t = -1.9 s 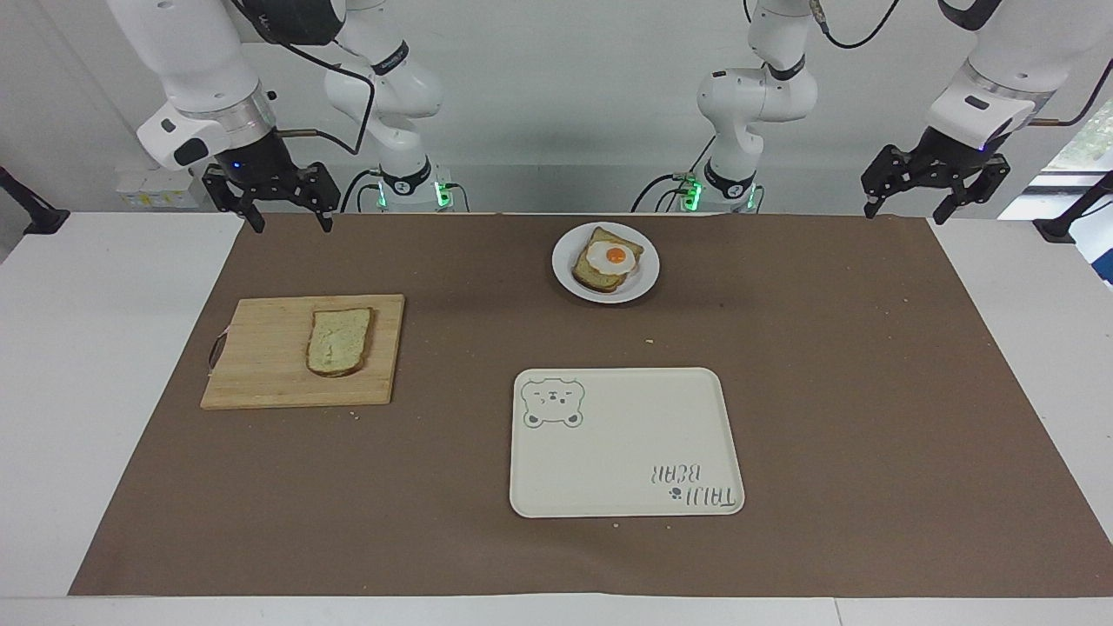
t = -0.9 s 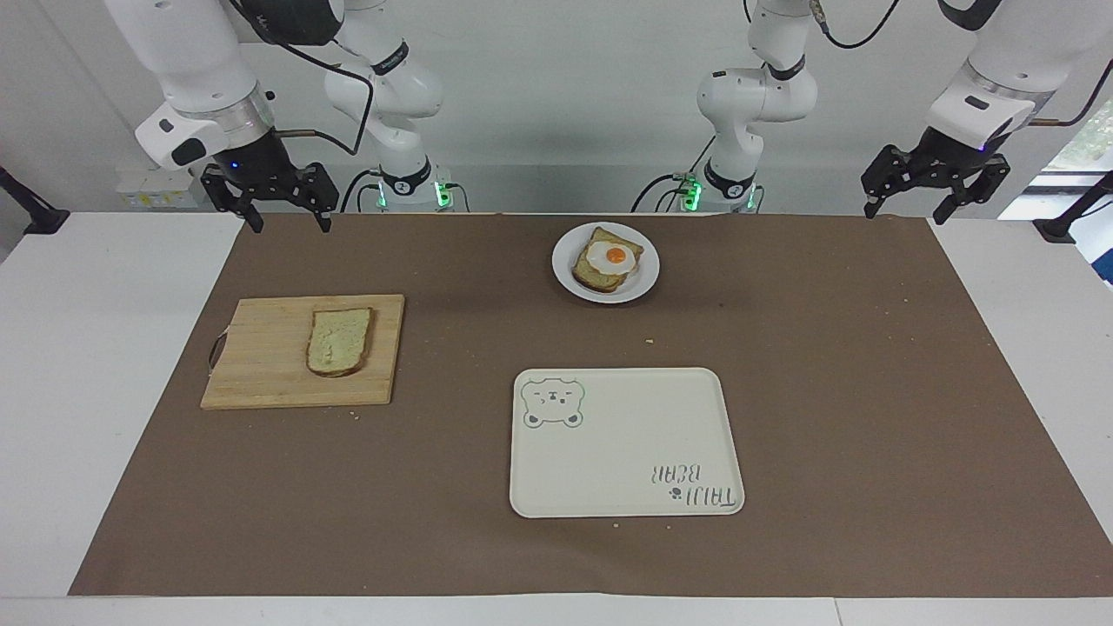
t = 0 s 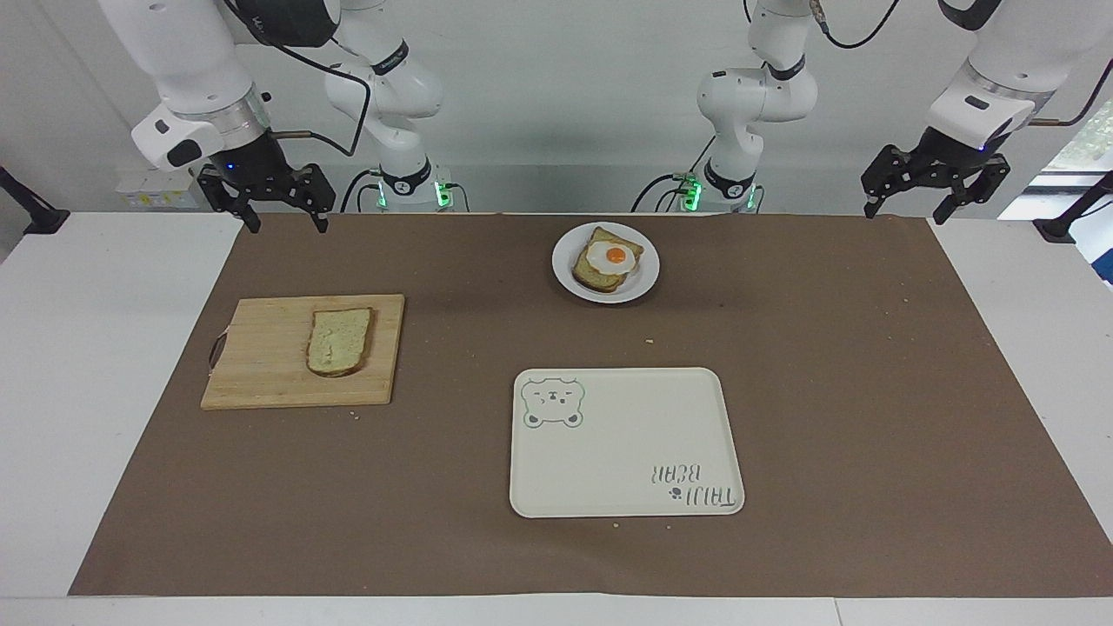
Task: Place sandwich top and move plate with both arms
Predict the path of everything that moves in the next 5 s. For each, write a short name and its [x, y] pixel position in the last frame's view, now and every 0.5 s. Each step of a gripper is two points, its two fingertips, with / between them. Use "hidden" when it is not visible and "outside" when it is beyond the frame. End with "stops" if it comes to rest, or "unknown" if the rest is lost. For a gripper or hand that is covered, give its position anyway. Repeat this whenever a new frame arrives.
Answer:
plain bread slice: [339, 341] [339, 341] [339, 341] [339, 341] [339, 341] [339, 341] [339, 341] [341, 341] [379, 332] [465, 329] [538, 315]
robot's left gripper: [871, 213]/[935, 218] [871, 213]/[935, 218] [871, 213]/[935, 218] [871, 213]/[935, 218] [871, 213]/[935, 218] [871, 213]/[935, 218] [871, 213]/[935, 218] [870, 212]/[934, 217] [864, 207]/[927, 212] [854, 205]/[917, 211] [849, 203]/[912, 211]
robot's right gripper: [259, 228]/[321, 228] [256, 239]/[318, 240] [261, 264]/[317, 266] [268, 298]/[317, 303] [278, 330]/[323, 325] [302, 333]/[326, 330] [314, 333]/[319, 332] [313, 325]/[315, 325] [348, 313]/[349, 313] [441, 314]/[443, 313] [516, 306]/[518, 305]

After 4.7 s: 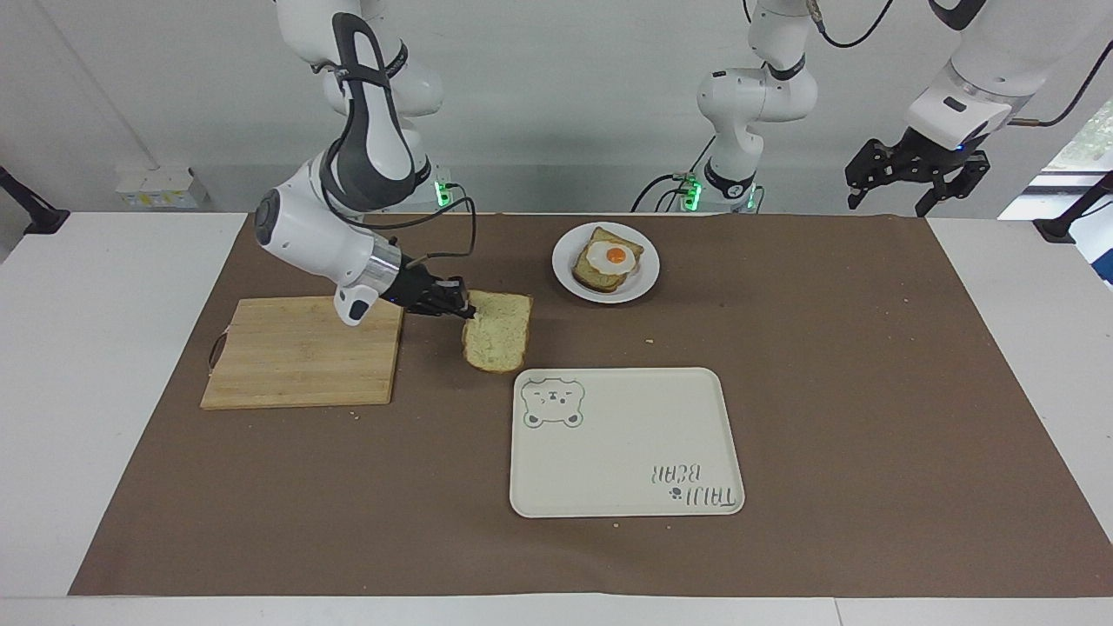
plain bread slice: [497, 330] [564, 306] [595, 271] [603, 260] stops
robot's left gripper: [854, 204]/[917, 211] [844, 202]/[905, 211] [845, 200]/[905, 209] [846, 194]/[903, 202] [845, 191]/[902, 199] [816, 189]/[865, 205] [750, 225]/[788, 246] [706, 239]/[732, 263] [687, 249]/[704, 271] [669, 260]/[682, 278] [642, 263]/[657, 281]
robot's right gripper: [472, 315]/[473, 314] [544, 292]/[545, 292] [578, 250]/[579, 249] [586, 237]/[588, 237] [579, 246]/[593, 250] [559, 229]/[589, 239] [511, 237]/[548, 243] [436, 247]/[485, 241] [331, 237]/[389, 237] [277, 224]/[334, 232] [263, 230]/[320, 239]

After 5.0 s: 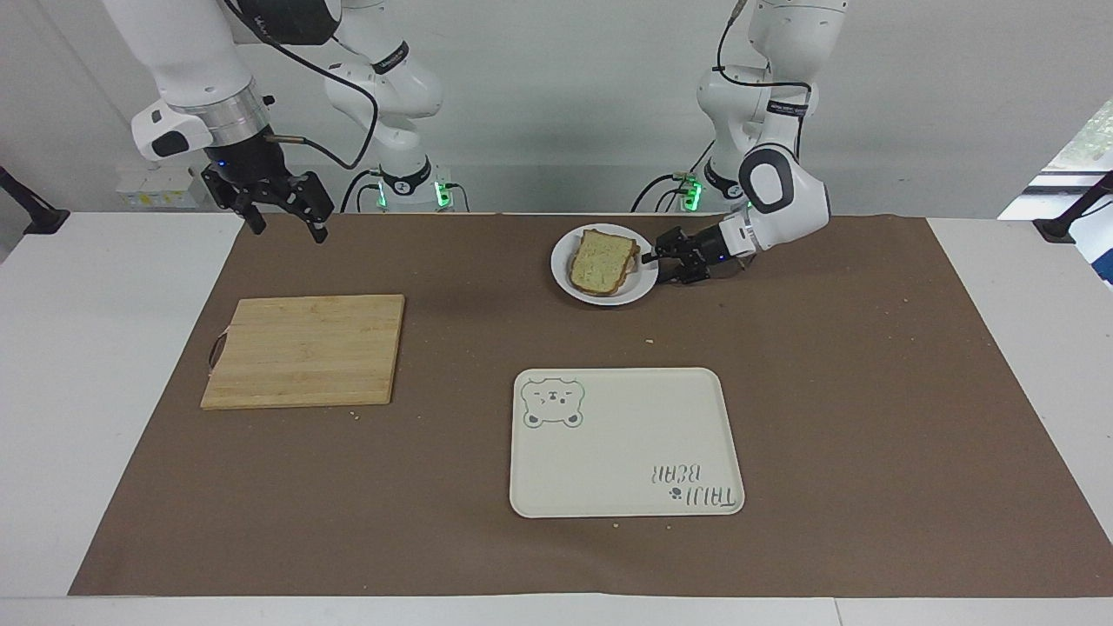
plain bread slice: [602, 261] [600, 259] [605, 268] [641, 319] [634, 397] [626, 443] stops
white round plate: [605, 264] [602, 263] [610, 271] [644, 319] [635, 392] [628, 437] stops
toast with fried egg: [605, 263] [604, 263] [610, 271] [642, 319] [631, 390] [623, 433] [622, 437] stops
robot's left gripper: [642, 263]/[657, 281] [643, 268]/[646, 273] [652, 273]/[653, 274] [699, 302]/[700, 303] [680, 377]/[681, 377] [670, 403]/[670, 403] [669, 404]/[671, 404] [665, 395]/[677, 398] [672, 374]/[686, 382] [714, 328]/[730, 348] [734, 327]/[762, 347]

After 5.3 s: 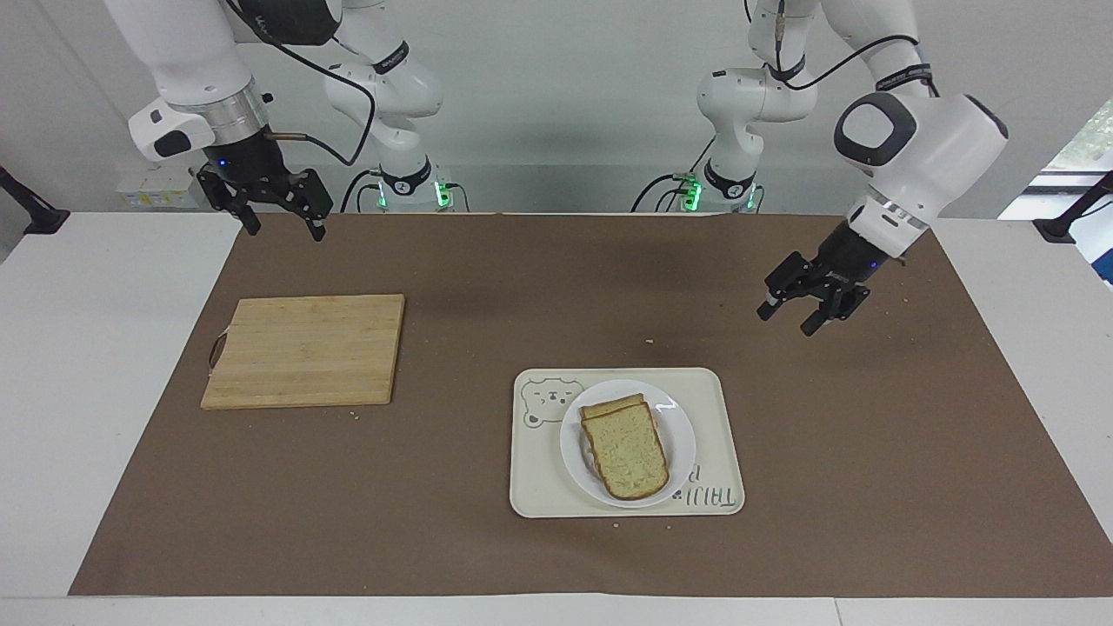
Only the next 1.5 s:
robot's left gripper: [766, 316]/[806, 330] [826, 269]/[885, 277] [862, 206]/[929, 210] [874, 198]/[940, 202]

